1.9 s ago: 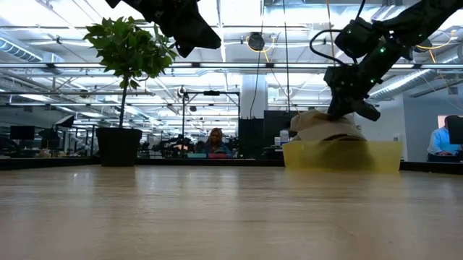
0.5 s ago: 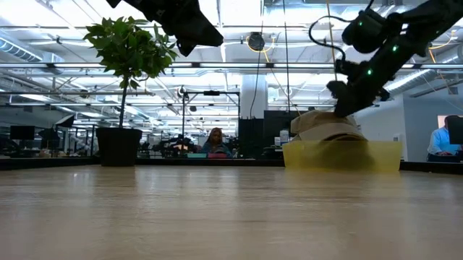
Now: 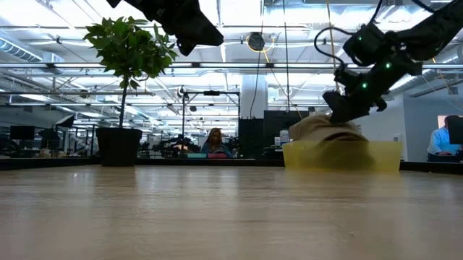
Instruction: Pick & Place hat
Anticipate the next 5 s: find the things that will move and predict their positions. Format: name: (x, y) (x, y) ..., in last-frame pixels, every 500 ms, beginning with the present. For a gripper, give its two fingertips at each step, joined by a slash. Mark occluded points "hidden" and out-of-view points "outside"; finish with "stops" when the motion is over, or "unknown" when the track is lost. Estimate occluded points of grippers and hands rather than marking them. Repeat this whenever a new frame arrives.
tan hat: (330, 142) (332, 142) (337, 142) (337, 142) (337, 142) (337, 142) (338, 144) (338, 147) (339, 147) (342, 147) (343, 147)
translucent yellow bin: (342, 156) (344, 156) (349, 156) (349, 156) (349, 156) (349, 156) (349, 156) (349, 156) (350, 156) (352, 157) (354, 157)
robot's right gripper: (334, 121)/(339, 120) (331, 132)/(335, 131) (342, 113)/(346, 111) (346, 126)/(351, 125) (351, 133)/(356, 132) (334, 90)/(339, 90) (326, 116)/(331, 116) (323, 131)/(328, 132) (327, 141)/(332, 142) (331, 141)/(336, 142) (329, 106)/(334, 107)

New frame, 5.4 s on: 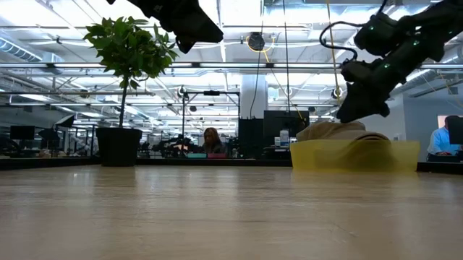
robot's left gripper: (222, 38)/(222, 37) (222, 38)/(222, 37) (224, 35)/(224, 34) (224, 36)/(224, 34) (221, 35)/(221, 33) (192, 15)/(192, 13) (160, 5)/(160, 3) (141, 12)/(140, 9) (124, 14)/(123, 12) (109, 13)/(108, 11) (104, 31)/(103, 29)
robot's right gripper: (339, 115)/(342, 118) (360, 143)/(365, 145) (352, 143)/(356, 144) (341, 136)/(343, 136) (333, 104)/(333, 105) (339, 83)/(339, 84) (352, 81)/(352, 82) (357, 69)/(357, 70) (358, 68)/(358, 68) (359, 74)/(359, 75) (362, 71)/(361, 71)

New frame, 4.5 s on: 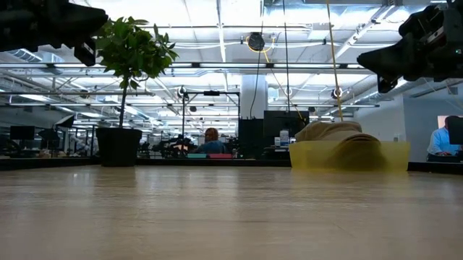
robot's left gripper: (109, 14)/(107, 12) (104, 33)/(103, 31) (106, 46)/(104, 44) (104, 45)/(103, 43) (106, 47)/(104, 45) (111, 57)/(110, 55) (112, 57)/(111, 56) (112, 57)/(110, 55) (111, 61)/(110, 60) stops

